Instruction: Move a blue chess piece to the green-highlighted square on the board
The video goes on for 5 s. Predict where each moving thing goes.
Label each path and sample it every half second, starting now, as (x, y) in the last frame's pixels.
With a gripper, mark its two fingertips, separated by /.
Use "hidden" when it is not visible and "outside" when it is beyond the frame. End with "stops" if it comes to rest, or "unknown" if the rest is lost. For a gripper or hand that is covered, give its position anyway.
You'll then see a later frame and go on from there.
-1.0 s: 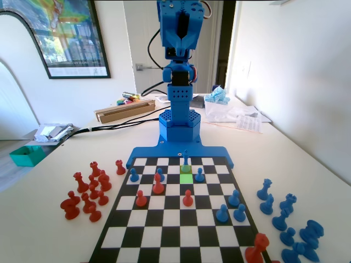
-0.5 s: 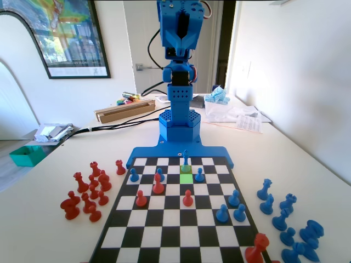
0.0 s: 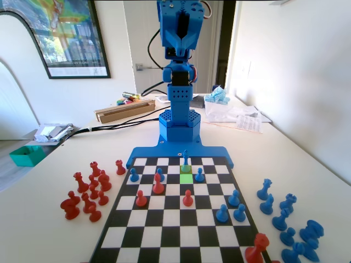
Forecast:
gripper: (176, 69)/(176, 69) (176, 69)/(176, 69) (176, 69)/(176, 69) (185, 61)/(185, 61) (183, 96)/(183, 96) (183, 128)/(185, 127) (181, 153)/(186, 149) (184, 164)/(189, 159) (185, 170)/(190, 165) (185, 172)/(189, 168) (185, 173)/(186, 171)

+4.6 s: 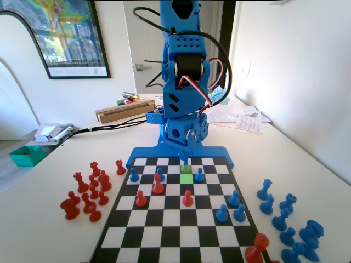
blue chess king: (186, 163) (187, 163) (188, 162) (186, 167) (186, 171) stops
gripper: (185, 173)/(189, 168) (185, 173)/(186, 171) (185, 170)/(186, 169) (184, 180)/(186, 178) (184, 183)/(186, 182) (184, 185)/(190, 181) (184, 176)/(193, 170) (189, 137)/(197, 135) (187, 70)/(187, 70) (178, 66)/(178, 66) (174, 70)/(174, 70)

